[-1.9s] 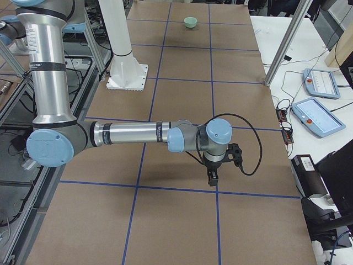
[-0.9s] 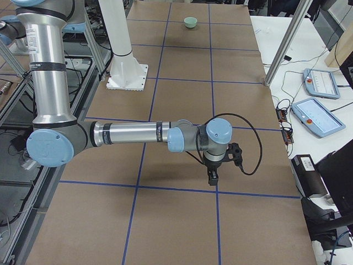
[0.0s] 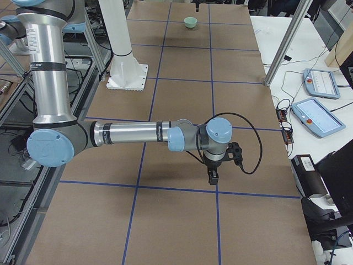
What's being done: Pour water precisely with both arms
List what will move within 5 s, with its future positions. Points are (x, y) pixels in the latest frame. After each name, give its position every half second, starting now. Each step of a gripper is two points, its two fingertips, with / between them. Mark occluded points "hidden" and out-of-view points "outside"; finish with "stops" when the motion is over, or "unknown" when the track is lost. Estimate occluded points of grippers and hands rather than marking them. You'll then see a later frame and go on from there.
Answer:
pale green bowl: (190, 22) (190, 22) (190, 22) (190, 22) (191, 22) (191, 22) (197, 21) (203, 20) (201, 42) (198, 64) (199, 70)
robot's left gripper: (196, 8)/(196, 13) (193, 14)/(192, 19) (190, 17)/(189, 22) (188, 19)/(187, 24) (187, 22)/(187, 23) (189, 23)/(189, 23) (194, 17)/(194, 17) (199, 19)/(199, 19) (194, 40)/(194, 40) (192, 62)/(193, 62) (195, 73)/(195, 74)

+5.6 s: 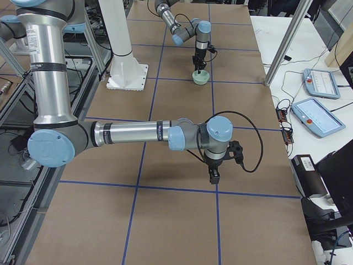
robot's left gripper: (195, 73)/(197, 75) (199, 62)/(206, 66) (202, 54)/(210, 58) (200, 49)/(208, 53) stops
robot's right gripper: (208, 163)/(212, 181) (212, 156)/(216, 174) (200, 158)/(206, 174) (193, 142)/(197, 157) (185, 128)/(186, 144) (183, 125)/(182, 140) (176, 123)/(174, 136) (170, 123)/(168, 135) (170, 130)/(168, 142) (172, 131)/(170, 143) (175, 132)/(174, 144)

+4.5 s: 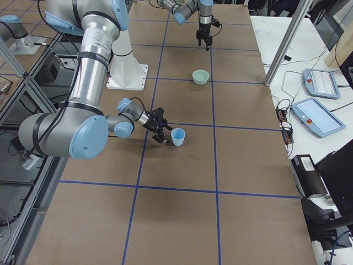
light blue cup: (178, 136) (178, 136) (178, 136) (178, 136) (178, 136) (180, 133) (187, 118) (193, 103) (195, 91) (194, 80) (194, 71)
robot's left gripper: (199, 47)/(206, 52) (199, 47)/(206, 52) (199, 47)/(206, 52) (199, 47)/(206, 52) (199, 47)/(206, 52) (199, 48)/(206, 52) (199, 47)/(206, 52) (201, 42)/(206, 46) (204, 30)/(208, 35) (208, 21)/(210, 27) (210, 18)/(211, 24)
robot's right gripper: (172, 131)/(170, 143) (175, 132)/(174, 143) (177, 133)/(175, 144) (178, 135)/(176, 147) (180, 134)/(179, 145) (183, 132)/(181, 142) (189, 126)/(188, 134) (194, 104)/(197, 112) (198, 82)/(202, 88) (192, 73)/(197, 78) (193, 69)/(199, 74)

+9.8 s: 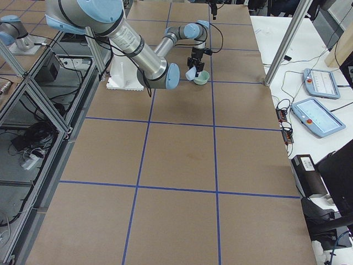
light blue cup: (192, 73) (195, 73) (199, 74) (207, 85) (212, 97) (203, 120) (195, 143) (188, 160) (184, 159) (181, 158) (180, 158)
robot's right gripper: (189, 74)/(195, 77) (191, 73)/(197, 77) (199, 70)/(205, 76) (210, 72)/(213, 79) (214, 97)/(214, 105) (209, 136)/(206, 146) (199, 155)/(197, 166) (192, 158)/(190, 168) (188, 156)/(187, 167) (185, 154)/(184, 164) (183, 156)/(182, 166)

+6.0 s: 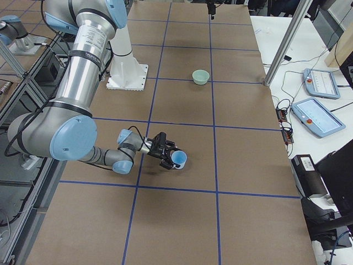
robot's left gripper: (208, 16)/(211, 21) (208, 16)/(211, 21) (208, 16)/(211, 21) (208, 16)/(211, 21) (208, 18)/(210, 22) (205, 28)/(207, 33) (200, 40)/(203, 44) (197, 54)/(201, 60) (198, 66)/(201, 72) (197, 71)/(200, 76) (198, 74)/(198, 75)
robot's right gripper: (182, 152)/(180, 166) (179, 155)/(178, 170) (178, 152)/(178, 167) (179, 146)/(179, 161) (180, 138)/(181, 152) (188, 141)/(190, 156) (202, 142)/(206, 158) (211, 143)/(215, 160) (212, 144)/(216, 162) (211, 146)/(215, 164) (211, 147)/(214, 165)

